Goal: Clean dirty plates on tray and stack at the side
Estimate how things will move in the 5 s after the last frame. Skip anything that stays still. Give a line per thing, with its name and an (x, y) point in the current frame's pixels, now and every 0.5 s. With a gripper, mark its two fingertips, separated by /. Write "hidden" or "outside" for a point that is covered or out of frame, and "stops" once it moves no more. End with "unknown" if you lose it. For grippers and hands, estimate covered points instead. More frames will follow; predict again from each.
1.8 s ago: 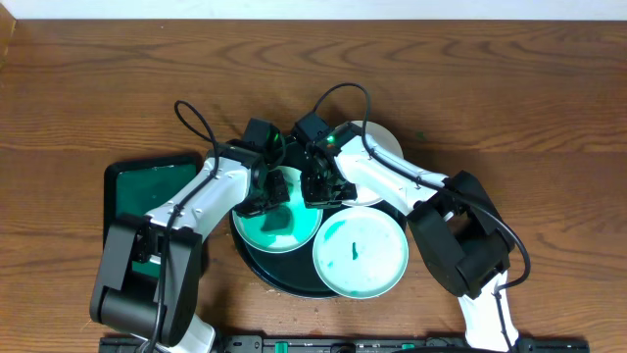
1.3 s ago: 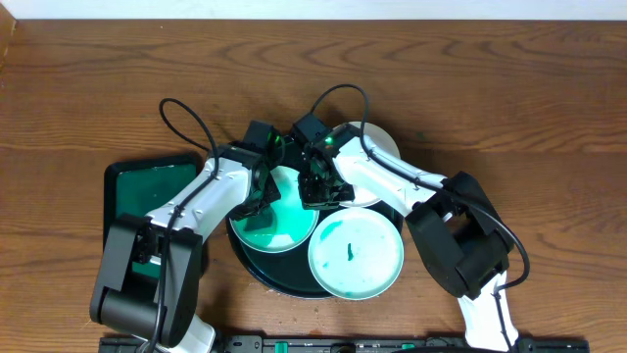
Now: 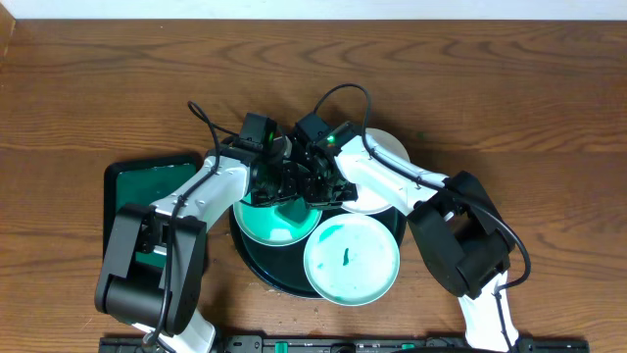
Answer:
mint green plate: (277, 203) (278, 213) (278, 213) (278, 213) (277, 213) (277, 212) (276, 212) (275, 211) (287, 200) (295, 179) (295, 172)
white plate: (366, 171) (359, 165) (359, 165) (359, 165) (359, 165) (357, 163) (354, 162) stops
mint green plate: (352, 259) (362, 253) (362, 253) (362, 253) (362, 253) (363, 251) stops
green sponge: (289, 207) (288, 215) (260, 209) (207, 219) (154, 229) (144, 232) stops
robot's left gripper: (300, 194)/(301, 193) (292, 208)/(294, 207) (261, 198)/(263, 198) (182, 188)/(184, 187) (131, 212)/(132, 211) (130, 229)/(150, 212) (115, 219)/(143, 189) (125, 214)/(152, 184) stops
robot's right gripper: (321, 208)/(321, 208) (321, 208)/(321, 208) (321, 208)/(321, 208) (321, 209)/(321, 209) (321, 209)/(321, 209) (320, 208)/(320, 208) (318, 204)/(318, 204) (316, 197)/(316, 197) (322, 179)/(322, 179) (333, 154)/(333, 154) (321, 145)/(321, 145)

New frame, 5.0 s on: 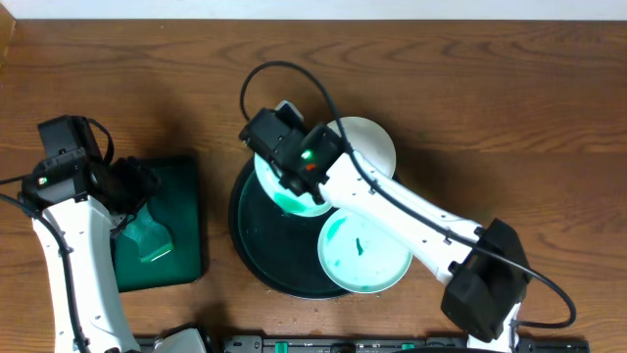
mint green plate: (295, 172) (297, 163) (296, 160) (297, 163) (298, 162) (299, 163) (300, 164) (297, 171) (285, 180) (361, 86) (478, 92)
robot's right gripper: (321, 145)/(321, 145) (312, 137)/(312, 137) (292, 132)/(292, 132) (282, 139)/(282, 139) (285, 137)/(285, 137) (285, 137)/(285, 137) (285, 137)/(285, 137) (283, 152)/(283, 152) (306, 147)/(306, 147) (419, 76)/(419, 76) (524, 106)/(524, 106)

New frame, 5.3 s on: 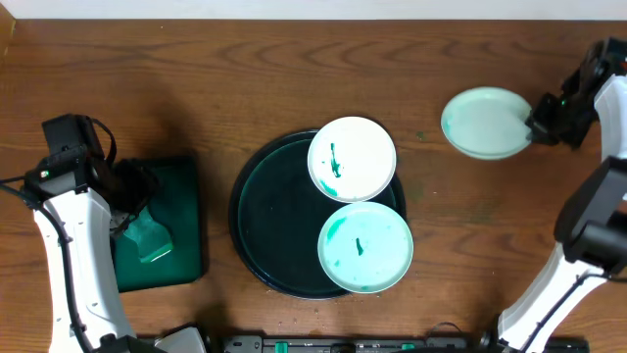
mint green plate: (487, 123) (495, 135) (500, 142) stops
white plate: (352, 160) (352, 160) (352, 160) (352, 160) (352, 160) (352, 160) (337, 165) (322, 170) (308, 175) (303, 184) (297, 193)
robot's left gripper: (128, 216)/(155, 186) (128, 216)/(155, 187) (128, 216)/(155, 187) (128, 216)/(155, 187) (128, 216)/(155, 187) (128, 216)/(155, 187) (129, 214)/(153, 188) (132, 211)/(150, 191) (132, 210)/(149, 192) (126, 217)/(148, 195) (125, 230)/(143, 214)
robot's right gripper: (530, 137)/(530, 137) (541, 161)/(541, 162) (514, 144)/(528, 152) (468, 96)/(494, 99) (402, 138)/(421, 137) (375, 139)/(392, 136) (381, 149)/(382, 149) (374, 151)/(374, 151) (341, 158)/(341, 158) (327, 179)/(327, 179) (329, 184)/(329, 184)

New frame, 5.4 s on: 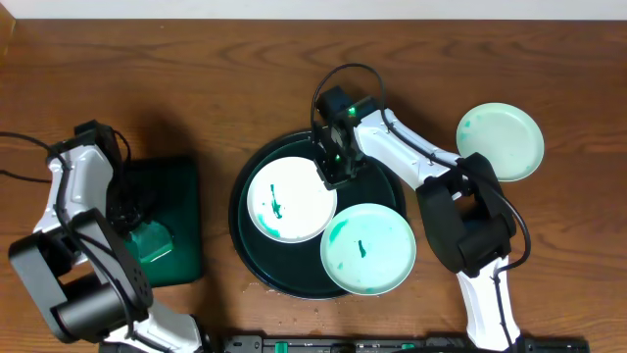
green sponge: (149, 238) (149, 239) (150, 239) (150, 239) (150, 239) (152, 226) (154, 216) (155, 214) (167, 210) (213, 197) (274, 195)
robot's left gripper: (130, 239)/(146, 224) (134, 240)/(151, 225) (142, 231)/(143, 229) (136, 235)/(150, 222) (143, 230)/(145, 228) (145, 220)/(147, 218) (144, 204)/(146, 202) (146, 203)/(148, 202) (153, 201)/(155, 200) (212, 187)/(214, 186) (279, 180)/(281, 180)

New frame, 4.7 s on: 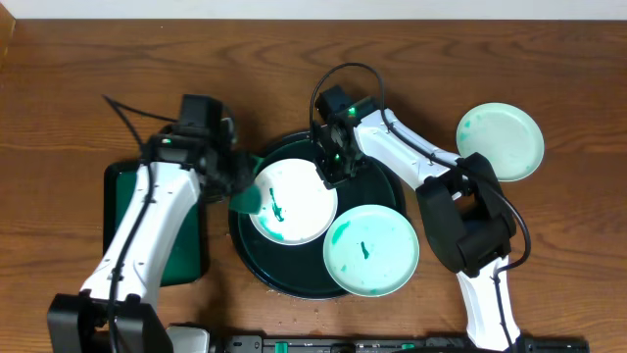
mint green plate: (371, 250) (371, 250) (373, 251) (365, 256) (358, 262) stops
green sponge: (244, 189) (294, 199) (278, 213) (265, 206) (290, 196) (278, 204) (267, 212) (252, 203) (233, 192) (162, 201) (166, 219)
robot's left gripper: (245, 180)/(246, 180) (296, 190)/(297, 189) (273, 208)/(274, 207) (262, 200)/(264, 199) (295, 188)/(296, 187) (305, 198)/(307, 198) (264, 207)/(266, 207) (248, 204)/(250, 203) (223, 180)/(224, 179) (149, 193)/(151, 191) (142, 218)/(172, 199)

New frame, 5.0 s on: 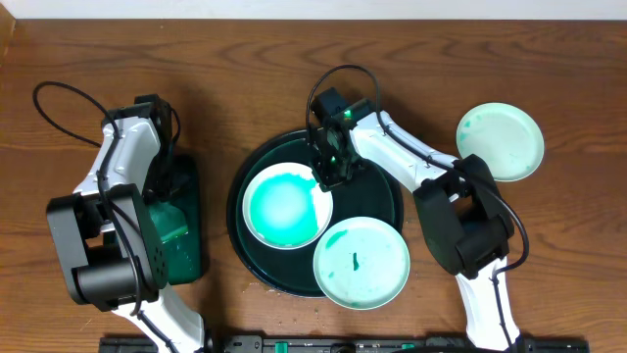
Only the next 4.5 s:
white plate: (287, 206) (296, 192) (301, 188) (305, 180) (313, 167) (326, 154) (338, 148) (345, 143) (340, 142) (294, 171)
robot's right gripper: (326, 187)/(326, 187) (331, 167)/(331, 167) (336, 163)/(336, 163) (334, 155)/(334, 155) (339, 142)/(339, 142) (333, 131)/(333, 131) (338, 123)/(338, 123) (339, 121)/(339, 121) (333, 119)/(333, 119) (306, 150)/(306, 150)

